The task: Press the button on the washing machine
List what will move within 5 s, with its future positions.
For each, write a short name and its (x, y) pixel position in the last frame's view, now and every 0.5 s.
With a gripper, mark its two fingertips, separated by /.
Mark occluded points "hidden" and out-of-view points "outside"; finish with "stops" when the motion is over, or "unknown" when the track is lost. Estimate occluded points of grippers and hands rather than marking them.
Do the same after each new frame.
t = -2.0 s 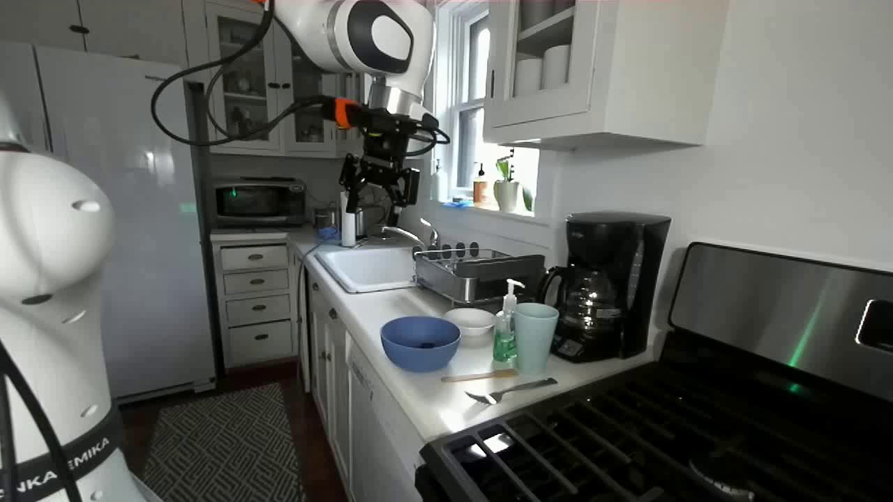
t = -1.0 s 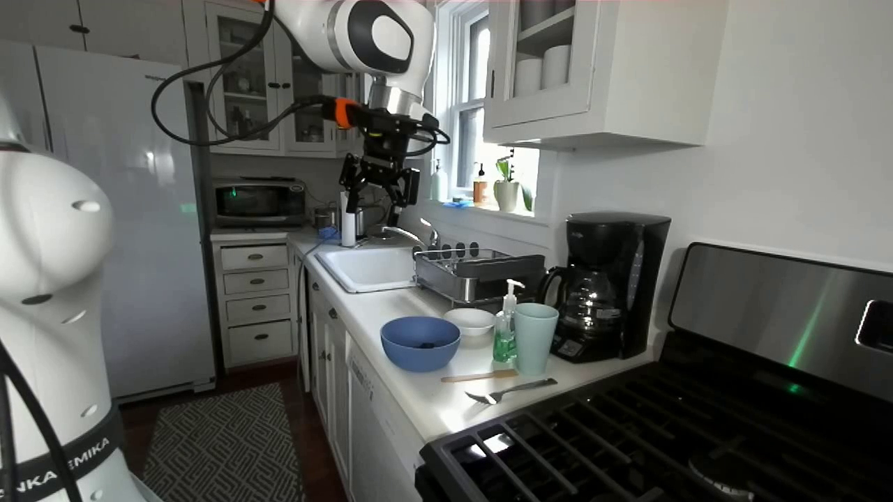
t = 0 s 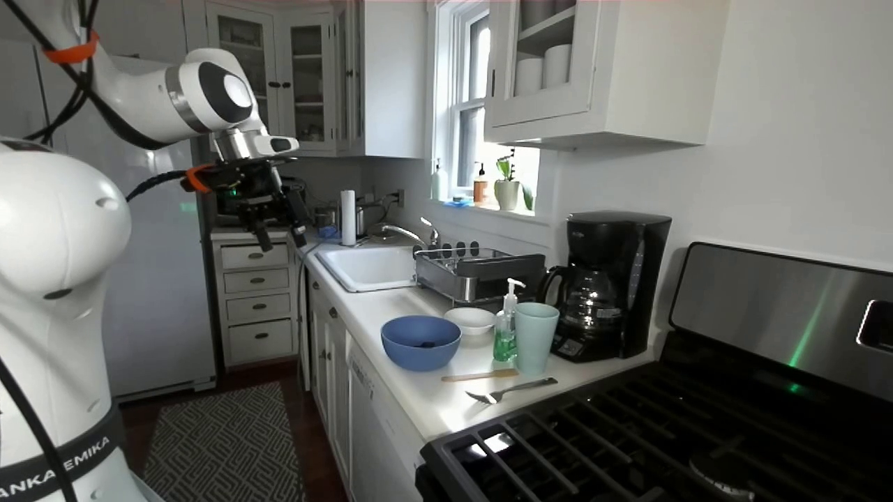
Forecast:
gripper: (303, 247)/(272, 251) (275, 263)/(248, 271) (277, 263)/(251, 271) (264, 276)/(242, 285) (281, 280)/(265, 292) (302, 310)/(286, 321) (306, 326)/(291, 337) (311, 333)/(296, 347) (320, 362)/(309, 374) (325, 375)/(322, 377) (335, 377)/(334, 377)

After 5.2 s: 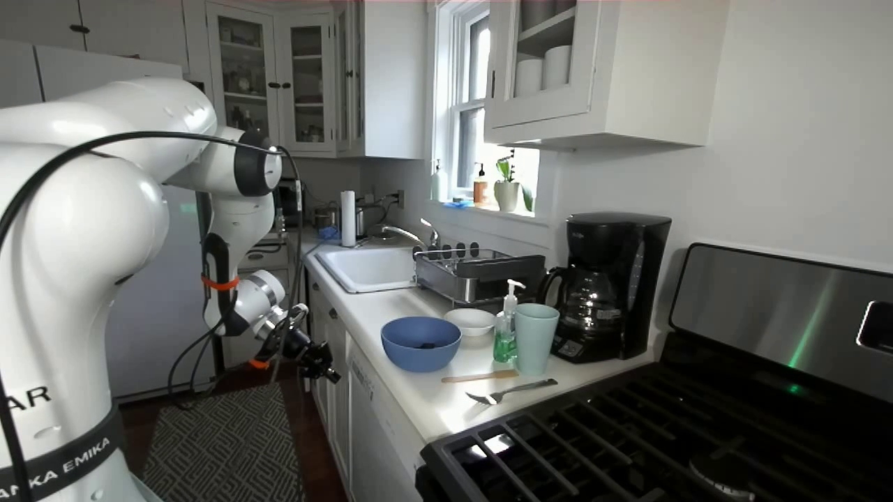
gripper: (339, 379)/(339, 379) (351, 384)/(351, 384) (356, 386)/(356, 387) (357, 386)/(356, 387) (361, 384)/(360, 384) stops

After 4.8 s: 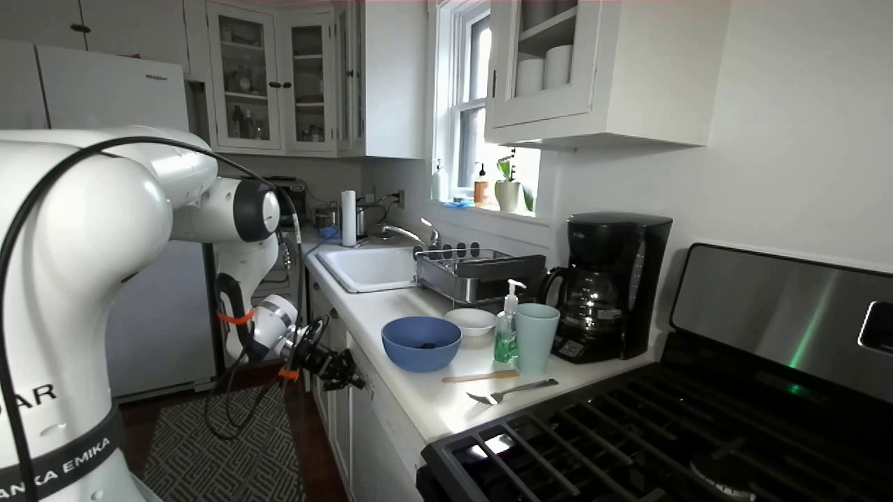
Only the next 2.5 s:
gripper: (364, 384)/(364, 384) (365, 387)/(365, 388) (357, 396)/(357, 396) (336, 384)/(336, 384) (328, 360)/(328, 360) (319, 328)/(318, 328)

